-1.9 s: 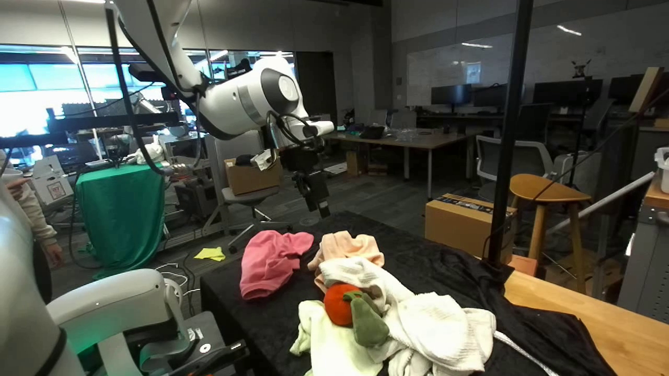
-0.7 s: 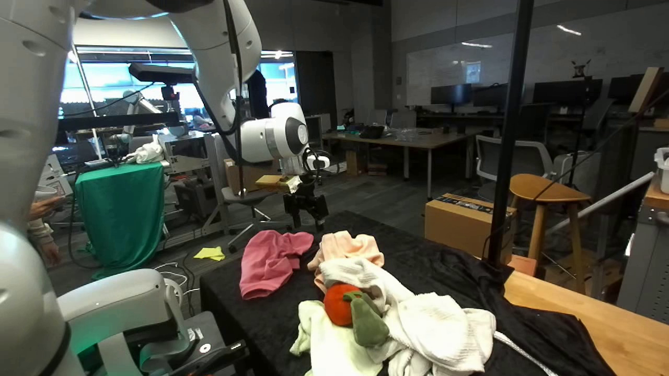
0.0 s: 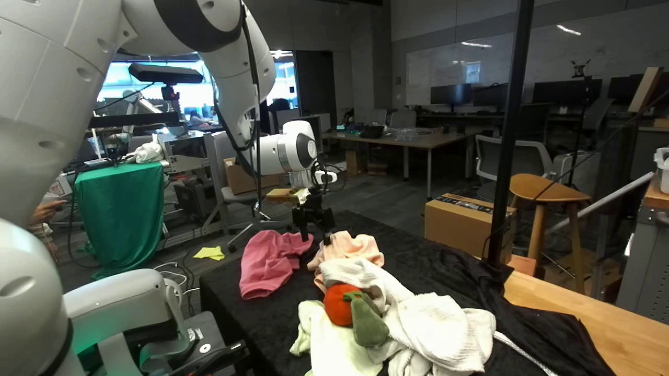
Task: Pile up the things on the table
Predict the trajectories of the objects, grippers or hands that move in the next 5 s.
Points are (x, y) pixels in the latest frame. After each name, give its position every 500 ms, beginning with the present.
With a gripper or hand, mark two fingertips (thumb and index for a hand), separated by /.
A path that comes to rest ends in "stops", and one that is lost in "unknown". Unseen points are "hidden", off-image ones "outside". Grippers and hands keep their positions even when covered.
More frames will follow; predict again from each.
peach cloth: (346, 258) (347, 259) (348, 259) (348, 260) (348, 252) (347, 243) (348, 235) (355, 237) (361, 258) (354, 273) (347, 288)
human hand on the left: (54, 203)/(66, 202) (53, 208)/(65, 207) (50, 209)/(60, 209) (46, 209)/(55, 210) outside outside outside outside outside outside outside
gripper: (327, 243)/(307, 240) (339, 243)/(318, 242) (342, 247)/(322, 247) (342, 250)/(334, 250) (349, 246)/(347, 246) (354, 229)/(352, 229) (349, 210)/(348, 210) (356, 216)/(354, 215) (362, 246)/(362, 245) (342, 283)/(343, 282) (324, 319)/(325, 317)

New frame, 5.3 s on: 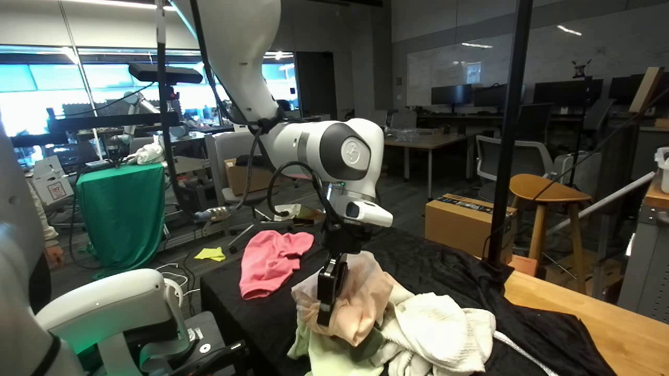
human hand on the left: outside outside outside outside (31, 185)/(43, 183) (42, 182)/(53, 179) (47, 185)/(57, 182) (47, 191)/(55, 188) outside outside outside
gripper: (325, 323)/(326, 322) (333, 312)/(339, 304) (342, 271)/(351, 261) (320, 229)/(318, 223) (303, 221)/(291, 217) (302, 227)/(284, 223) (292, 222)/(269, 216) (277, 230)/(251, 222) (276, 237)/(250, 228) (284, 238)/(260, 231) (288, 240)/(266, 236)

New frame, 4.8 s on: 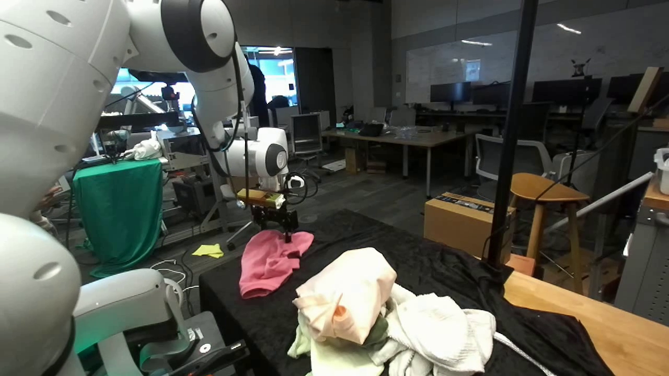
peach cloth: (346, 294) (346, 294) (346, 294) (346, 294) (346, 294) (346, 295) (344, 299) (339, 305) (335, 310) stops
pink cloth: (271, 261) (271, 261) (271, 260) (283, 252) (319, 229) (342, 224) (356, 229) (362, 242) (368, 256) stops
human hand on the right: outside outside outside (61, 252)/(57, 261) (66, 260)/(62, 270) (69, 263)/(65, 273) (69, 265)/(64, 276) (68, 267)/(62, 278) stops
gripper: (288, 240)/(266, 236) (287, 241)/(268, 237) (283, 240)/(277, 240) (295, 227)/(292, 227) (330, 192)/(327, 192) (356, 182)/(353, 182) (370, 206)/(367, 205) (385, 219)/(367, 212) (391, 218)/(363, 206) (361, 188)/(327, 179) (326, 163)/(284, 153)

